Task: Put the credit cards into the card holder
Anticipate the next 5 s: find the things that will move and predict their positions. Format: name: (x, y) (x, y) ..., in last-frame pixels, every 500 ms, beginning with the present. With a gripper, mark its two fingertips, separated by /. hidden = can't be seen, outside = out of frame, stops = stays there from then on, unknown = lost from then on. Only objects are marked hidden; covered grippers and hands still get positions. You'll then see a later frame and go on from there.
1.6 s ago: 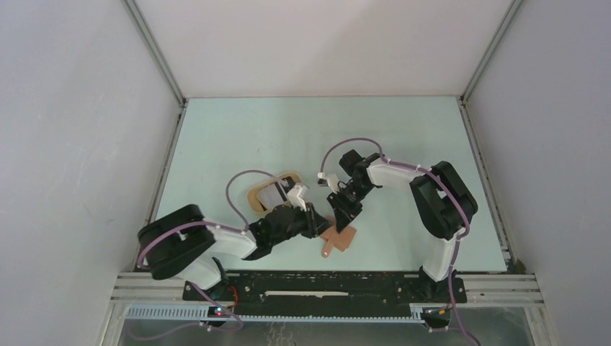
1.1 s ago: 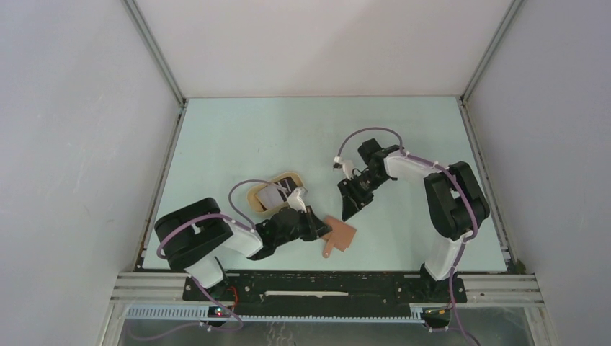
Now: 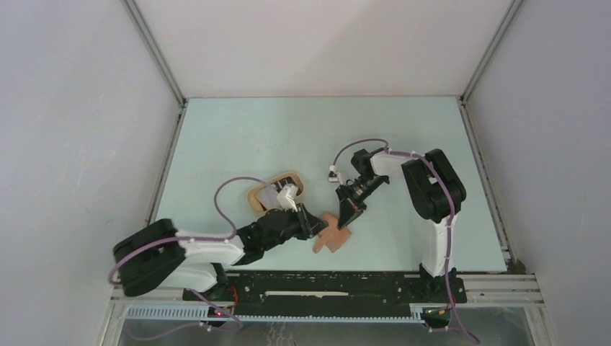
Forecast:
brown leather card holder: (333, 233) hidden hidden hidden (368, 205) (368, 205) (368, 205) (368, 206) (369, 209) (369, 214) (369, 214)
robot's left gripper: (325, 223)/(327, 223) (304, 216)/(308, 217) (305, 221)/(309, 222) (304, 222)/(308, 223) (302, 222)/(307, 224) (314, 228)/(319, 231) (322, 214)/(330, 220) (331, 191)/(343, 197) (347, 193)/(353, 195) (354, 194)/(360, 195) (353, 203)/(356, 203)
robot's right gripper: (340, 226)/(340, 226) (359, 194)/(359, 194) (393, 171)/(393, 171) (387, 189)/(387, 189) (369, 223)/(375, 208) (371, 210)/(374, 204) (375, 199)/(379, 195) (375, 194)/(380, 189) (381, 202)/(381, 202) (381, 210)/(382, 209) (381, 198)/(385, 193)

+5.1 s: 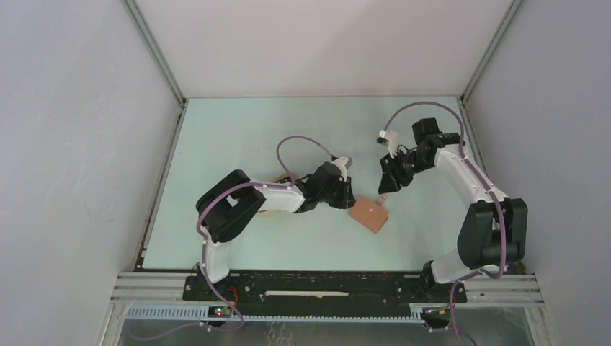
robot's left gripper: (353, 203)/(356, 203) (346, 189)/(349, 190) (363, 206)/(364, 206) stops
robot's right gripper: (379, 191)/(384, 187) (375, 206)/(375, 206) (379, 208)/(380, 208) (378, 183)/(383, 179) (387, 188)/(392, 187) (385, 194)/(388, 194) (384, 195)/(386, 195) (383, 196)/(384, 196) (384, 195)/(384, 195) (383, 196)/(383, 196) (375, 201)/(375, 201)

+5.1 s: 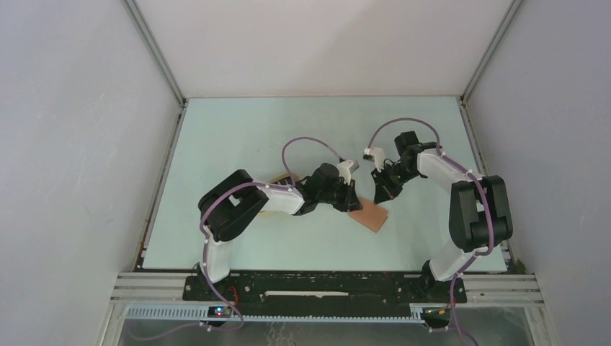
robot's right gripper: (375, 202)/(375, 202) (375, 203)/(375, 203) (372, 205)/(372, 205) (370, 208)/(370, 208) (368, 209)/(368, 209) stops

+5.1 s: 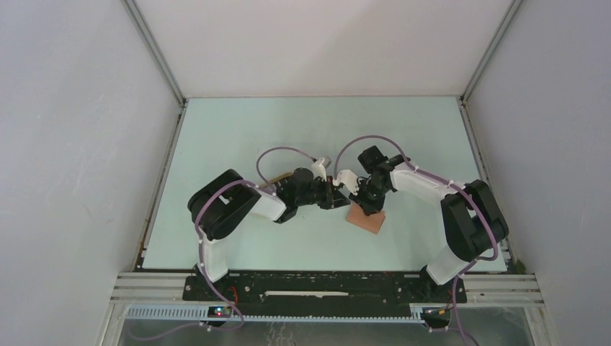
brown leather card holder: (366, 217) (366, 217) (366, 217) (356, 211) (345, 203) stops
robot's left gripper: (350, 201)/(350, 201) (340, 196)/(343, 197) (294, 180)/(315, 190) (274, 193)/(297, 202) (273, 195)/(296, 203) (264, 183)/(284, 193) (248, 184)/(269, 195) (243, 186)/(264, 198) stops
robot's right gripper: (366, 214)/(366, 214) (372, 207)/(374, 193) (391, 227)/(391, 227) (382, 227)/(382, 227) (342, 202)/(342, 202) (387, 184)/(403, 156) (395, 183)/(417, 160) stops

